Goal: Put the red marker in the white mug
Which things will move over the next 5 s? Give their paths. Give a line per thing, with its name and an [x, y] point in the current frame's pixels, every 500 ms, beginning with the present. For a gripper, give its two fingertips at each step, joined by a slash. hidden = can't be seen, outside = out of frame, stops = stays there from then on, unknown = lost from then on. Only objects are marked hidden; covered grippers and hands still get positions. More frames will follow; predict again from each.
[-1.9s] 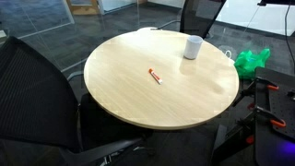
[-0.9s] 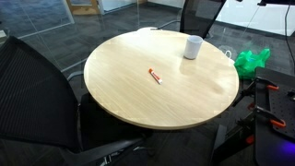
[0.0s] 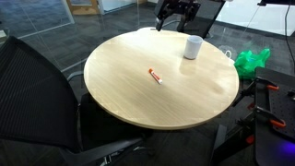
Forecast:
red and white marker: [155, 76] [155, 76] [155, 76] [155, 76] [155, 76] [155, 76] [155, 76] [156, 76] [156, 76] [156, 72] [163, 55]
gripper: [177, 30]/[159, 29] [167, 48]/[150, 49] [165, 60]/[150, 63] [165, 67]/[150, 70] [163, 67]/[149, 71] [161, 69]/[147, 72] [160, 71]/[148, 74] [159, 73]/[151, 75] [157, 75]/[154, 76] [155, 70]/[153, 71] [162, 54]/[159, 55]

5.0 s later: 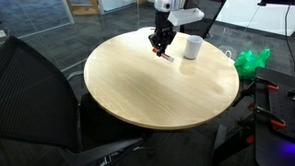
red and white marker: [163, 55] [179, 29] [190, 16] [202, 4] [205, 2] [210, 1] hidden hidden hidden hidden hidden
gripper: [162, 54]/[159, 55] [177, 28]/[174, 29] [189, 8]/[185, 9] outside outside outside outside outside [206, 8]/[202, 8] [203, 15]/[199, 15] [200, 22]/[196, 22]

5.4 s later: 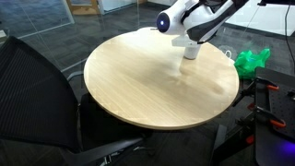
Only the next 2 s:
gripper: [199, 27]/[196, 27] [200, 30]/[194, 30] [203, 25]/[189, 26] [204, 5]/[187, 5] outside

